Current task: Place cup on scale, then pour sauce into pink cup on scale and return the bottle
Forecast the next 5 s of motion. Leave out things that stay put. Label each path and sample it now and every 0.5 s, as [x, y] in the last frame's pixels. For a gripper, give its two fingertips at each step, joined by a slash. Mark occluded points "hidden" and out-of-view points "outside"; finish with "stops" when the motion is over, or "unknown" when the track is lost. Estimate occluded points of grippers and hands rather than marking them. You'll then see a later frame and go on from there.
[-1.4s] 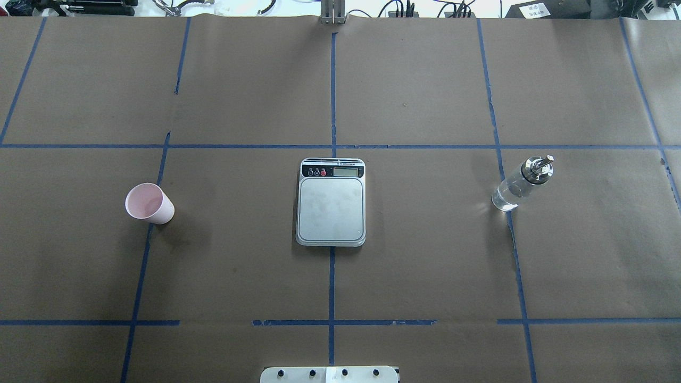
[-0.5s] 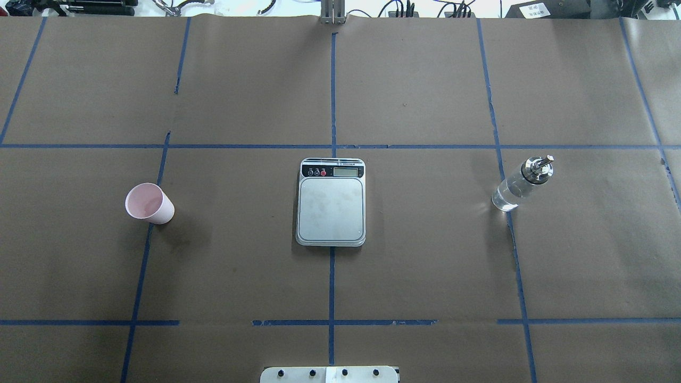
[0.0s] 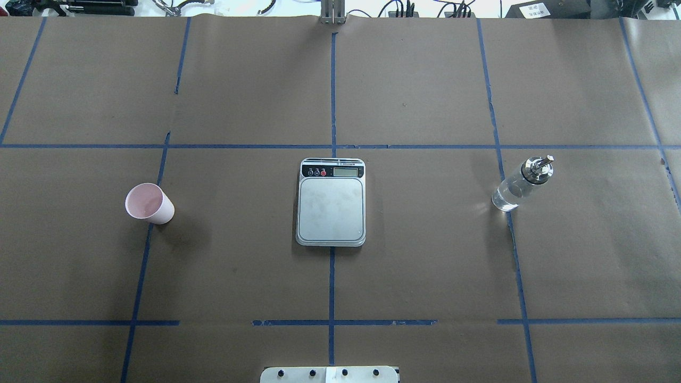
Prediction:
pink cup: [150, 204] [150, 204] [150, 204] [150, 204] [150, 204] [150, 204] [157, 201] [184, 189] [296, 188] [343, 191] [337, 194]
robot's left gripper: outside outside [39, 169]/[77, 172] [80, 184]/[118, 188] [100, 197]/[134, 202] [114, 204]/[144, 209] [137, 206]/[138, 206] [202, 184]/[203, 184] [289, 190]/[290, 190] [325, 191]/[326, 191] [318, 195]/[319, 195]
robot's right gripper: outside [675, 141]/outside [661, 146]/outside [659, 147]/outside [657, 150]/outside [655, 150]/outside [654, 151]/outside [652, 151]/outside stops

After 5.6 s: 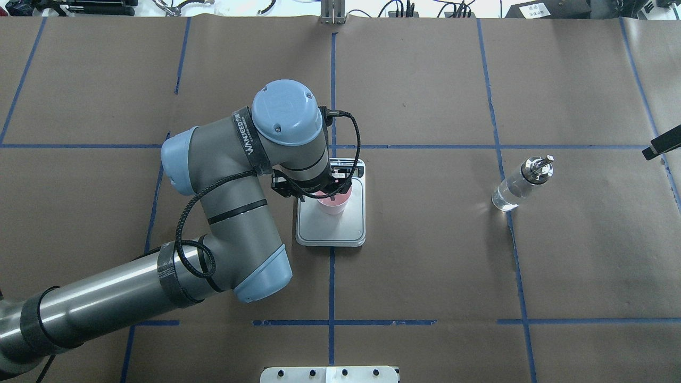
robot's left gripper: [310, 197]/[325, 196] [282, 191]/[325, 189] [254, 170]/[299, 166] [221, 144]/[266, 143] [193, 123]/[238, 126] [188, 120]/[235, 124] [185, 122]/[231, 126] [146, 117]/[192, 126] [90, 110]/[136, 124] [80, 109]/[126, 125] [79, 109]/[126, 124]
robot's right gripper: [646, 155]/[680, 145] [632, 161]/[662, 150] [593, 187]/[620, 174] [539, 214]/[568, 201] [516, 212]/[549, 201] [512, 206]/[549, 196] [509, 207]/[549, 198] [499, 205]/[538, 198] [496, 205]/[535, 198] [500, 193]/[539, 188] [499, 180]/[538, 177]

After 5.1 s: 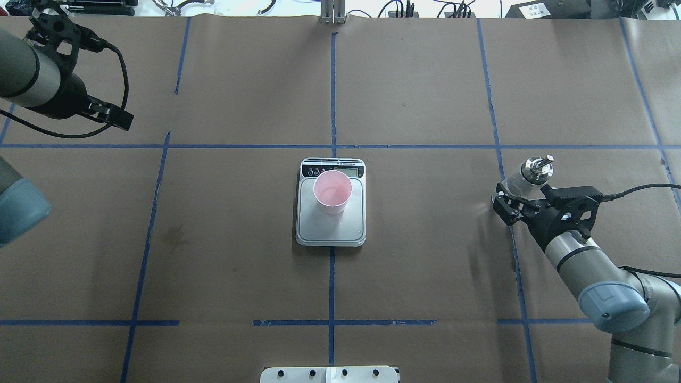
clear glass bottle with metal spout: [521, 185] [521, 176] [522, 174] [520, 167] [518, 159] [486, 157] [449, 154] [413, 152] [411, 169] [411, 183] [408, 177]
robot's right gripper: [498, 180]/[537, 177] [488, 176]/[525, 174] [496, 172]/[527, 170] [507, 159]/[534, 158] [498, 153]/[528, 149] [444, 149]/[476, 141] [416, 152]/[447, 142] [401, 156]/[431, 145] [400, 172]/[426, 156] [404, 182]/[422, 163] [405, 175]/[418, 154]

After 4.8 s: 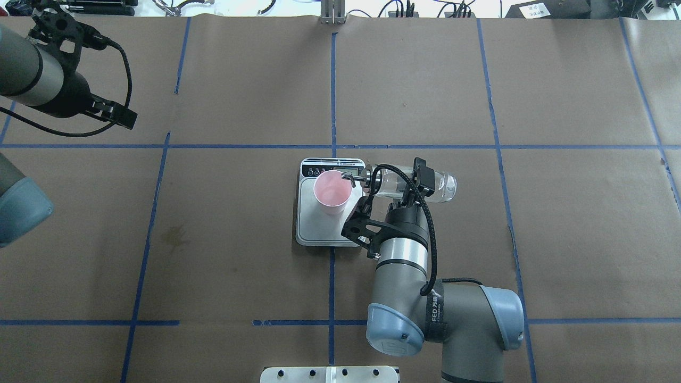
clear glass bottle with metal spout: [409, 184] [408, 168] [403, 165] [400, 162] [402, 156] [405, 150] [416, 148] [426, 151] [426, 160] [436, 169] [469, 175]
robot's right gripper: [404, 180]/[418, 160] [407, 166]/[418, 145] [401, 162]/[408, 142] [403, 158]/[406, 138] [406, 150]/[405, 131] [412, 143]/[408, 124] [417, 143]/[413, 123] [427, 145]/[427, 124] [423, 154]/[433, 133] [427, 165]/[449, 147] [453, 170]/[484, 159]

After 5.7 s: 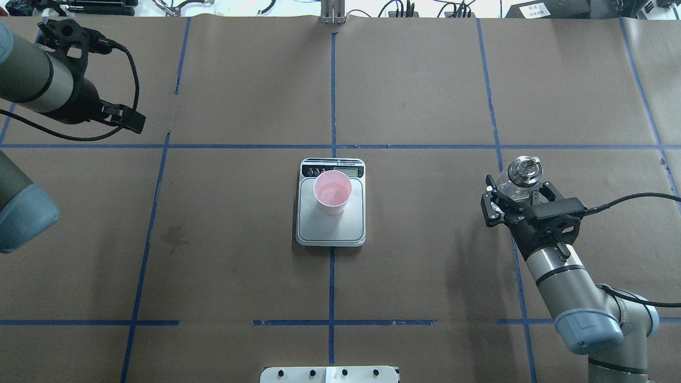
robot's right gripper: [489, 178]/[518, 173] [493, 176]/[522, 172] [495, 176]/[522, 174] [495, 178]/[522, 176] [494, 179]/[521, 177] [490, 182]/[524, 179] [485, 184]/[524, 181] [482, 198]/[521, 194] [489, 206]/[528, 201] [505, 222]/[543, 215] [532, 234]/[568, 225]

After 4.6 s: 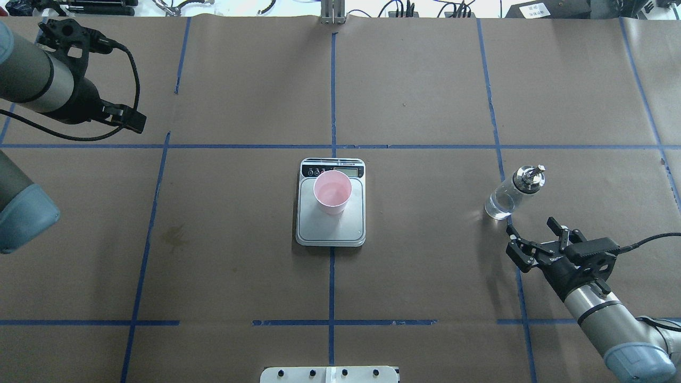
robot's left gripper: [92, 116]/[139, 128] [91, 117]/[138, 128] [90, 118]/[137, 130] [80, 122]/[124, 136] [10, 100]/[51, 115] outside outside outside outside outside outside
robot's right gripper: [510, 225]/[548, 218] [539, 233]/[574, 225] [578, 201]/[614, 193] [618, 133]/[656, 122] [680, 85]/outside outside outside outside outside outside outside

